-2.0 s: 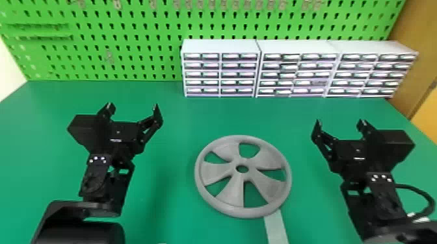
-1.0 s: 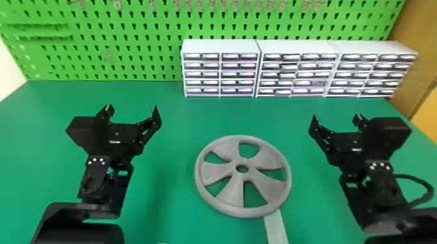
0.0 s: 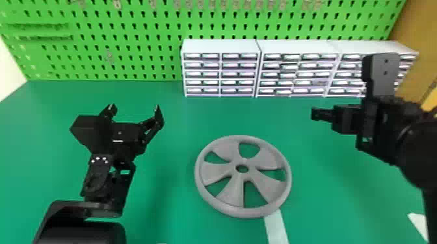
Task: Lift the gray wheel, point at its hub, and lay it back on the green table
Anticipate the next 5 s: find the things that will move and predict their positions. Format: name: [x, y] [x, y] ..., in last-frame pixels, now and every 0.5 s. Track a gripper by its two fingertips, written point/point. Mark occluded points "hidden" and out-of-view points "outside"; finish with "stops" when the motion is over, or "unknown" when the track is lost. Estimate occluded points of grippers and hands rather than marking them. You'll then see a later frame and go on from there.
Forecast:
gray spoked wheel: [243, 175] [243, 175] [243, 175] [243, 175] [243, 175] [243, 175] [243, 175] [243, 175] [244, 174] [245, 172] [246, 144]
robot's left gripper: [119, 104]/[159, 105] [119, 104]/[160, 106] [122, 104]/[162, 106] [127, 104]/[167, 106] stops
robot's right gripper: [314, 109]/[348, 108] [318, 112]/[352, 112] [306, 118]/[338, 116] [294, 136]/[323, 134] [284, 150]/[311, 147] [278, 159]/[304, 156] [279, 169]/[305, 166] [280, 170]/[297, 168] [285, 167]/[288, 167] [284, 166]/[287, 166] [285, 141]/[288, 141]

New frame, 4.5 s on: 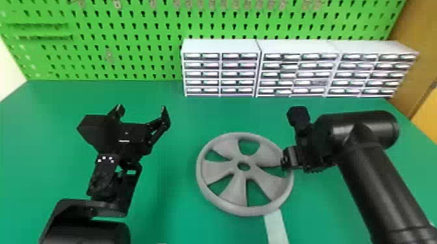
gray spoked wheel: [245, 172] [246, 144] [247, 115] [253, 90] [258, 79] [260, 77] [262, 75] [270, 61] [276, 49] [272, 51] [266, 54]
robot's left gripper: [126, 105]/[165, 106] [126, 105]/[166, 107] [127, 106]/[166, 107] [126, 107]/[165, 108] [127, 108]/[166, 110] [130, 110]/[168, 111] [145, 109]/[183, 112] [161, 97]/[202, 104] [174, 86]/[218, 104] [176, 81]/[218, 102] [198, 86]/[219, 95]
robot's right gripper: [284, 166]/[287, 166] [285, 141]/[288, 141] [287, 112]/[290, 112] [300, 90]/[303, 90] [312, 73]/[316, 73] [312, 77]/[317, 77] [316, 75]/[320, 75] [325, 60]/[329, 60] [332, 48]/[336, 48] [327, 50]/[331, 50] [320, 50]/[324, 50]

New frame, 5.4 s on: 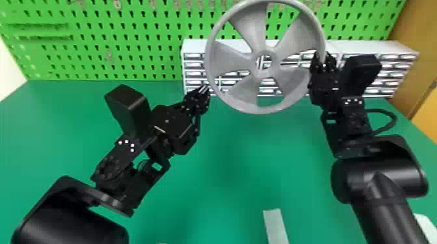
gray spoked wheel: [265, 55] [259, 59] [246, 66] [234, 74] [228, 78] [225, 79] [224, 77] [224, 77] [224, 77] stops
robot's left gripper: [211, 89]/[212, 89] [216, 92]/[217, 92] [226, 88]/[226, 88] [233, 93]/[233, 93] [235, 89]/[236, 90] [234, 86]/[235, 86] [233, 86]/[234, 86] stops
robot's right gripper: [319, 51]/[323, 51] [311, 54]/[316, 54] [298, 60]/[302, 60] [286, 66]/[290, 66] [279, 70]/[283, 69] stops

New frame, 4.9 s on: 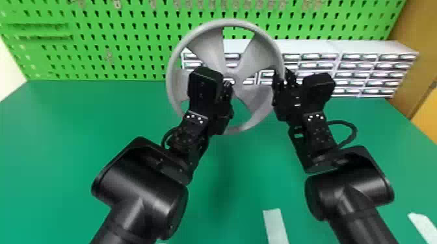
gray spoked wheel: [226, 77] [231, 77] [237, 76] [242, 77] [248, 77] [248, 79] [248, 85] [252, 103] [256, 120] [260, 125] [256, 137]
robot's left gripper: [231, 84]/[231, 84] [236, 88]/[236, 89] [218, 85]/[218, 85] [193, 85]/[193, 85] [174, 89]/[175, 89] [167, 88]/[167, 88] [166, 88]/[166, 88] [167, 86]/[167, 86] [170, 85]/[171, 85] stops
robot's right gripper: [278, 68]/[282, 67] [282, 69]/[286, 68] [289, 69]/[293, 68] [297, 69]/[301, 69] [300, 72]/[304, 72] [299, 74]/[303, 73] [299, 80]/[303, 80] [301, 99]/[304, 100] [304, 118]/[308, 118] [308, 122]/[312, 122] [302, 132]/[305, 132]

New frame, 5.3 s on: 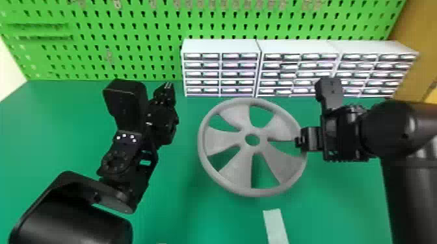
gray spoked wheel: [253, 146] [249, 161] [247, 171] [246, 177] [245, 180] [245, 182] stops
robot's right gripper: [298, 142]/[301, 142] [291, 158]/[294, 158] [290, 166]/[293, 166] [288, 173]/[291, 173] [287, 176]/[290, 176] [286, 179]/[289, 179] [278, 182]/[295, 182] [275, 168]/[307, 167] [278, 145]/[311, 147] [285, 118]/[318, 123] [302, 97]/[340, 101]

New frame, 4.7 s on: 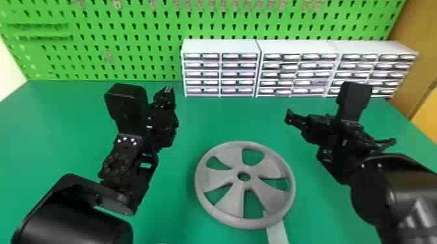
robot's left gripper: [173, 89]/[173, 89] [171, 90]/[172, 90] [169, 91]/[169, 91] [154, 93]/[176, 95] [141, 103]/[184, 105] [139, 105]/[183, 105] [136, 106]/[180, 106] [136, 99]/[179, 99] outside outside outside
robot's right gripper: [291, 109]/[326, 113] [308, 92]/[347, 97] [314, 93]/[356, 98] [312, 95]/[354, 100] [310, 96]/[352, 99] [310, 97]/[353, 100] [314, 98]/[356, 102] [319, 90]/[363, 94] [345, 11]/[400, 11] outside outside

